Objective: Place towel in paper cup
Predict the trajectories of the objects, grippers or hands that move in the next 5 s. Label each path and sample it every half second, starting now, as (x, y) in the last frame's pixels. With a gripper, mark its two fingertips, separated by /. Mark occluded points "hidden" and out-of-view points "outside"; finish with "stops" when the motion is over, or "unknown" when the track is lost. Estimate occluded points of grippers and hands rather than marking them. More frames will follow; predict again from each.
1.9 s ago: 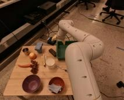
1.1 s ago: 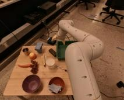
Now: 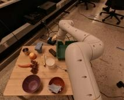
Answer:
robot's right gripper: (52, 40)/(63, 43) (52, 40)/(63, 43) (50, 44)/(61, 45) (45, 52)/(57, 52) (44, 55)/(58, 54) (44, 55)/(58, 55) (44, 53)/(55, 56) (39, 58)/(52, 59) (37, 73)/(51, 68) (46, 80)/(59, 75) (47, 80)/(60, 75)

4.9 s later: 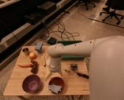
blue-gray towel: (55, 89) (55, 89) (55, 89) (55, 89) (55, 89) (55, 89) (55, 89) (57, 87) (57, 84) (57, 82) (58, 81)
red bowl: (57, 85) (57, 85) (57, 85) (57, 85) (57, 85) (57, 85) (57, 85) (59, 84) (58, 85) (56, 86) (56, 86)
robot's right gripper: (46, 80)/(60, 75) (43, 81)/(57, 75) (41, 83)/(55, 76) (40, 91)/(55, 83) (44, 92)/(59, 85) (46, 91)/(61, 85) (47, 89)/(59, 84) (50, 87)/(54, 85) (52, 84)/(53, 84) (54, 80)/(55, 79) (55, 80)/(56, 80)

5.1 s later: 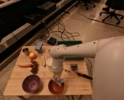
blue-gray towel: (58, 81) (62, 72) (61, 64) (58, 60) (55, 58) (52, 58) (50, 59) (49, 60) (49, 61) (49, 61) (50, 62)
robot's right gripper: (55, 79)/(56, 79) (58, 70)/(59, 69) (59, 62)/(60, 62) (56, 58)/(57, 58) (52, 56)/(53, 56) (49, 56)/(50, 56) (48, 57)/(48, 57) (47, 58)/(48, 58) (47, 59)/(48, 59) (46, 59)/(50, 59) (42, 59)/(53, 59)

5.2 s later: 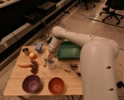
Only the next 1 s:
blue-gray towel: (50, 62) (48, 69) (46, 76)

